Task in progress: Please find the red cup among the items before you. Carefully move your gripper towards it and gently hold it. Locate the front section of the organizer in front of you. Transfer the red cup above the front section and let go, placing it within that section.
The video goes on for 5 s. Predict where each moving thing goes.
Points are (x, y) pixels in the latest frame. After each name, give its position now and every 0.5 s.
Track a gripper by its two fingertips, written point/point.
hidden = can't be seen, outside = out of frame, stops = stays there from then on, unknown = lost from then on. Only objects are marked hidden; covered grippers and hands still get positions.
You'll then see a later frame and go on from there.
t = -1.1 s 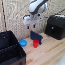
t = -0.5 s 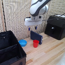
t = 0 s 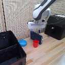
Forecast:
red cup: (36, 44) (36, 44) (36, 44) (36, 44) (36, 44) (36, 44) (37, 43) (37, 40) (38, 36) (37, 34) (34, 31)
gripper: (40, 32)/(34, 33) (43, 35)/(37, 36) (45, 39)/(39, 40) (45, 42)/(39, 42) (45, 43)/(39, 42) (43, 43)/(39, 42) (41, 42)/(40, 42) (41, 38)/(41, 38) (42, 34)/(42, 34) (41, 31)/(40, 31) (38, 28)/(37, 28)

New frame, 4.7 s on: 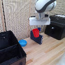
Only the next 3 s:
red cup: (36, 33) (32, 29) (28, 27) (23, 30) (18, 32) (12, 36) (8, 44)
gripper: (40, 30)/(39, 30) (36, 26)/(36, 26) (32, 24)/(32, 24) (28, 23)/(28, 23) (23, 27)/(22, 27) (17, 32)/(17, 32) (13, 40)/(13, 40)

